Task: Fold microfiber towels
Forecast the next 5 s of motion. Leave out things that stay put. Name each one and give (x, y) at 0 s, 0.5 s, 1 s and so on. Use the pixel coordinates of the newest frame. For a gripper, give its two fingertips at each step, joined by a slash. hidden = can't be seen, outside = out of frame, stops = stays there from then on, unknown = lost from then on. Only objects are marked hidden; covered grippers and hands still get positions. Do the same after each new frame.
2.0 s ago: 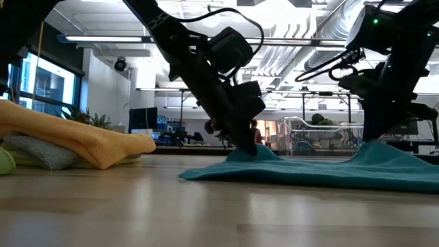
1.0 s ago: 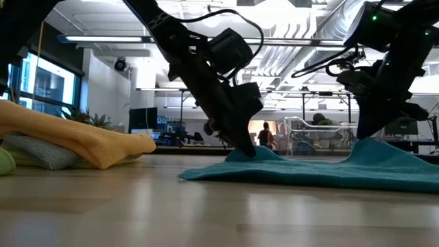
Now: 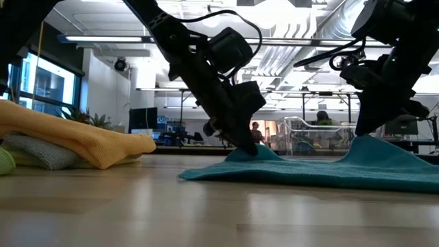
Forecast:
teal microfiber towel: (329, 168) (329, 163) (331, 159) (328, 150) (325, 141) (319, 140) (314, 140) (314, 139) (318, 139) (317, 138) (311, 136)
robot's left gripper: (254, 153)/(254, 153) (255, 137)/(255, 137) (253, 139)/(253, 139) (254, 122)/(254, 122) (249, 109)/(249, 109) (257, 100)/(257, 100) (229, 87)/(229, 87) (217, 93)/(217, 93) (218, 95)/(218, 95) (227, 88)/(227, 88) (229, 91)/(229, 91)
robot's right gripper: (358, 136)/(358, 136) (347, 119)/(347, 119) (355, 115)/(355, 115) (360, 109)/(360, 109) (355, 64)/(355, 64) (377, 84)/(377, 84) (377, 70)/(377, 70) (407, 79)/(407, 79) (404, 85)/(404, 85) (399, 87)/(399, 87) (383, 87)/(383, 87)

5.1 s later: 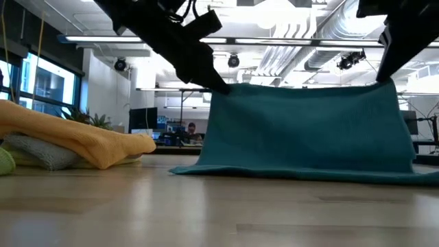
teal microfiber towel: (310, 136) (308, 135) (303, 139) (306, 142) (309, 145) (315, 154) (321, 165) stops
robot's left gripper: (229, 92)/(229, 92) (231, 89)/(231, 89) (225, 97)/(225, 97) (222, 101)/(222, 101) (217, 105)/(217, 105) (210, 113)/(207, 114) (221, 85)/(218, 83) (236, 70)/(238, 60) (222, 92)/(225, 89) (229, 125)/(229, 125) (226, 156)/(226, 156)
robot's right gripper: (380, 82)/(380, 82) (373, 79)/(373, 79) (381, 91)/(381, 91) (387, 91)/(387, 91) (400, 111)/(400, 111) (404, 108)/(399, 111) (384, 63)/(384, 79) (353, 44)/(360, 62) (319, 78)/(325, 84) (302, 134)/(302, 134) (304, 158)/(304, 158)

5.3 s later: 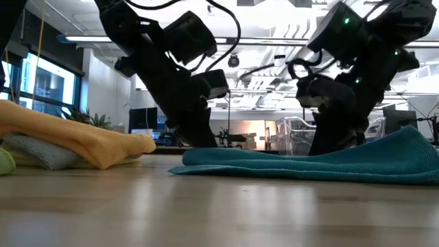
teal microfiber towel: (320, 165) (316, 164) (312, 163) (311, 163) (311, 163) (311, 163) (310, 163) (311, 161) (308, 163) (305, 166) (305, 167)
robot's left gripper: (221, 161)/(221, 161) (216, 131)/(216, 131) (219, 108)/(219, 108) (217, 114)/(217, 114) (216, 115)/(216, 115) (207, 123)/(207, 123) (223, 147)/(223, 147) (219, 157)/(219, 157) (219, 113)/(219, 113) (204, 166)/(204, 166) (185, 168)/(185, 168)
robot's right gripper: (308, 167)/(308, 167) (304, 171)/(304, 171) (301, 170)/(301, 170) (301, 170)/(301, 170) (300, 169)/(300, 169) (298, 168)/(298, 168) stops

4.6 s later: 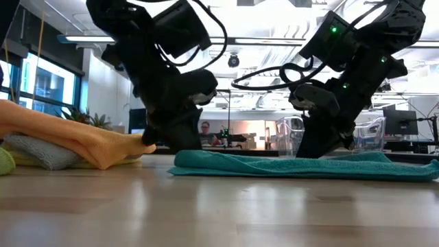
robot's left gripper: (203, 167)/(203, 167) (183, 163)/(183, 163) (212, 118)/(212, 118) (221, 144)/(221, 144) (237, 128)/(237, 128) (236, 128)/(236, 128) (236, 128)/(236, 128) (242, 122)/(242, 122) (246, 106)/(246, 106) (230, 40)/(230, 40) (228, 38)/(228, 38)
robot's right gripper: (297, 167)/(297, 167) (297, 167)/(297, 167) (292, 148)/(292, 148) (323, 101)/(323, 101) (340, 113)/(340, 113) (378, 129)/(397, 140) (389, 150)/(419, 175) (380, 162)/(414, 183) (380, 169)/(403, 181) (394, 177)/(398, 179) (390, 170)/(390, 170)

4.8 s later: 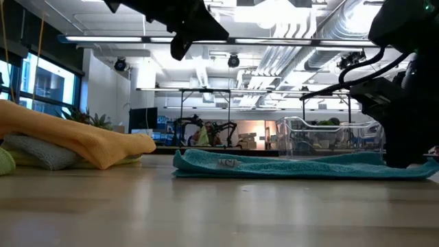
teal microfiber towel: (305, 167) (313, 165) (315, 164) (311, 159) (299, 150) (285, 143) (247, 154) (242, 159) stops
robot's left gripper: (228, 37)/(228, 37) (228, 38)/(228, 38) (228, 39)/(228, 39) (226, 45)/(226, 45) (225, 49)/(225, 49) (230, 35)/(230, 35) (227, 22)/(227, 22) (226, 16)/(226, 16) (225, 17)/(225, 17) (202, 12)/(202, 12) (195, 25)/(195, 25)
robot's right gripper: (394, 177)/(394, 177) (391, 160)/(391, 160) (387, 150)/(387, 150) (377, 142)/(377, 142) (340, 105)/(340, 105) (282, 85)/(282, 85) (221, 108)/(221, 108) (210, 136)/(210, 136) (219, 115)/(234, 131) (304, 121)/(314, 136) (291, 87)/(300, 109)

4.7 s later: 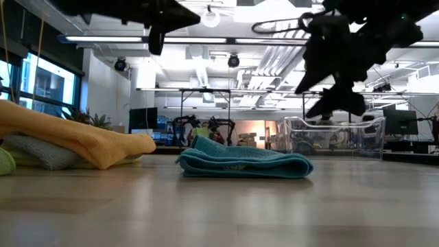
teal microfiber towel: (244, 161) (244, 161) (244, 161) (244, 161) (244, 161) (244, 161) (244, 161) (243, 161) (241, 161) (234, 161) (243, 151)
robot's left gripper: (201, 19)/(201, 19) (195, 29)/(195, 25) (194, 39)/(195, 19) (193, 43)/(194, 17) (193, 44)/(194, 18) (192, 46)/(194, 20) (191, 50)/(192, 24) (191, 51)/(193, 26) (191, 51)/(193, 27) (191, 46)/(193, 22) (184, 11)/outside
robot's right gripper: (296, 97)/(306, 119) (290, 84)/(298, 107) (290, 83)/(299, 107) (289, 83)/(300, 108) (289, 83)/(300, 108) (289, 83)/(300, 108) (318, 119)/(338, 138) (288, 154)/(312, 170) (265, 151)/(292, 170) (261, 175)/(282, 189) (273, 163)/(273, 164)

